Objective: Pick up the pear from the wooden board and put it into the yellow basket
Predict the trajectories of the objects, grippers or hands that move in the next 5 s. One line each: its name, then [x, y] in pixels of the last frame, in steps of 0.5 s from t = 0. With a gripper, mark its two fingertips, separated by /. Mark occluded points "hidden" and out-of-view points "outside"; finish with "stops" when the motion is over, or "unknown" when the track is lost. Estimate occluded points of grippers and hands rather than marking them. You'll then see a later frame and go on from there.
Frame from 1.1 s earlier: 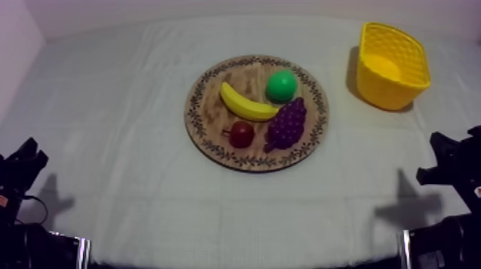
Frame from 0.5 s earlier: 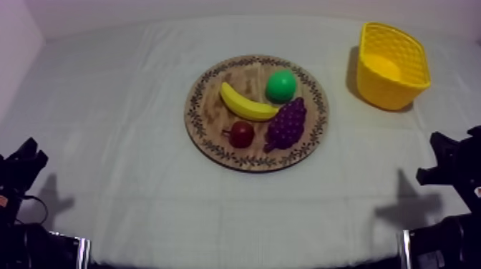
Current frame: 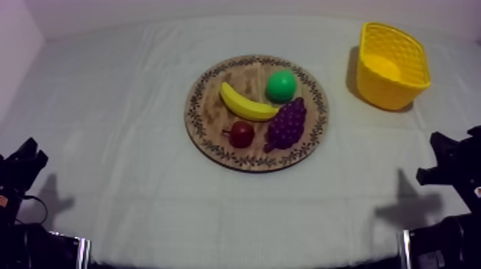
robot's right gripper: [435, 137]/[435, 137] [435, 137]/[435, 137] [451, 119]/[451, 119] [466, 23]/[466, 23] [361, 18]/[362, 18] [323, 48]/[323, 48] [308, 54]/[330, 51] [287, 61]/[332, 51] [273, 76]/[314, 66] [264, 89]/[302, 78] [268, 86]/[296, 77]

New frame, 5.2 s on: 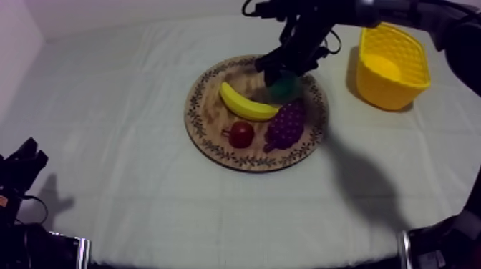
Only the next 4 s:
green toy pear: [282, 86] [350, 60] [403, 45] [396, 67] [392, 72] stops
robot's right gripper: [268, 84]/[296, 74] [335, 38]/[363, 32] [391, 48]/[417, 46] [381, 68]/[407, 67] [397, 66]/[404, 66] [437, 90]/[437, 90] [438, 153]/[438, 153] [442, 143]/[442, 143] [444, 137]/[444, 137]

